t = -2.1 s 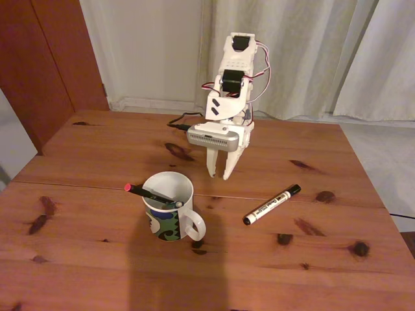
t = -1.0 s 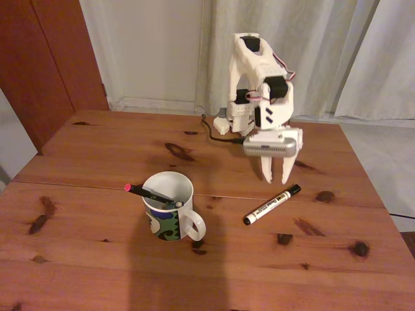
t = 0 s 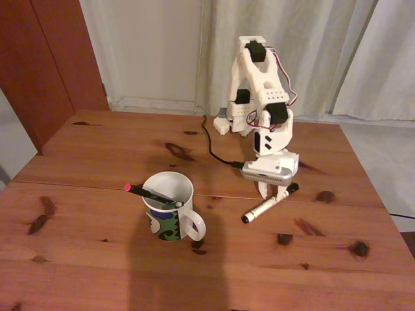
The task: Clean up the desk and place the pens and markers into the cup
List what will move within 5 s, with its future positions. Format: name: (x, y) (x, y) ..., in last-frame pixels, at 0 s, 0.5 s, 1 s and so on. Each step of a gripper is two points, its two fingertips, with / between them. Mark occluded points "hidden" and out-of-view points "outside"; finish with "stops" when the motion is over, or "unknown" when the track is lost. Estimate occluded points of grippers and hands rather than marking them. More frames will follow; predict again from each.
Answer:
white marker with black cap: (270, 203) (268, 201) (267, 201) (256, 192) (231, 169) (214, 150) (204, 141) stops
gripper: (278, 203)/(270, 201) (278, 208)/(270, 206) (273, 207)/(266, 205) (273, 207)/(266, 205) (277, 205)/(270, 204) (254, 201)/(247, 199) (225, 177)/(219, 175) (205, 164)/(200, 161) (192, 155)/(188, 152) (201, 140)/(198, 138) (201, 138)/(198, 135)

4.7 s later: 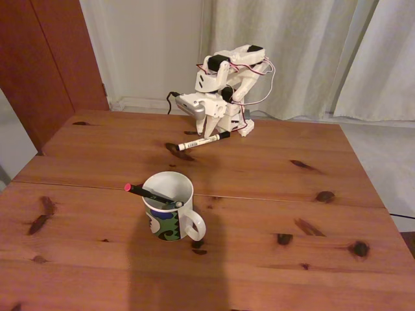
white marker with black cap: (204, 141) (204, 141) (204, 141) (204, 142) (201, 141) (196, 140) (185, 141) (171, 144) (160, 142) (155, 141) (153, 151)
gripper: (203, 139)/(200, 136) (201, 138)/(198, 135) (203, 140)/(200, 137) (200, 145)/(197, 142) (200, 145)/(199, 143) (197, 144)/(195, 142) (180, 151)/(178, 149) (167, 162)/(165, 161) (162, 135)/(159, 135) (151, 155)/(149, 155) (152, 167)/(149, 166)

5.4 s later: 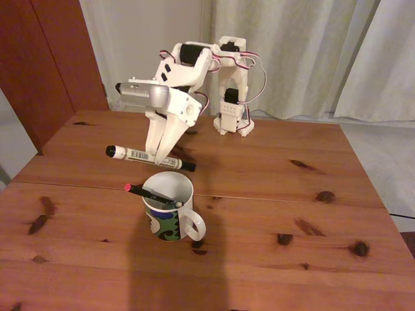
white marker with black cap: (151, 159) (140, 163) (136, 172) (141, 179) (137, 179) (146, 182) (160, 184) (170, 185) stops
gripper: (157, 164)/(154, 163) (138, 163)/(135, 163) (138, 182)/(135, 182) (147, 182)/(144, 182) (140, 180)/(137, 180) (142, 188)/(139, 187) (144, 188)/(141, 187) (147, 180)/(146, 179) (205, 137)/(205, 137) (236, 148)/(236, 148) (236, 153)/(236, 153)

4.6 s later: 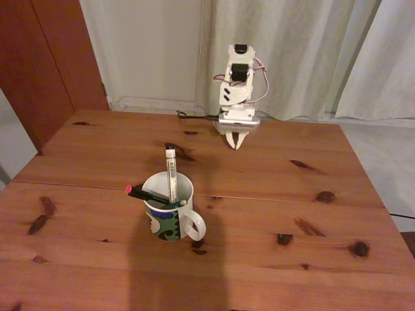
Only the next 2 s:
gripper: (236, 149)/(235, 149) (238, 154)/(238, 154) (243, 155)/(243, 155) stops

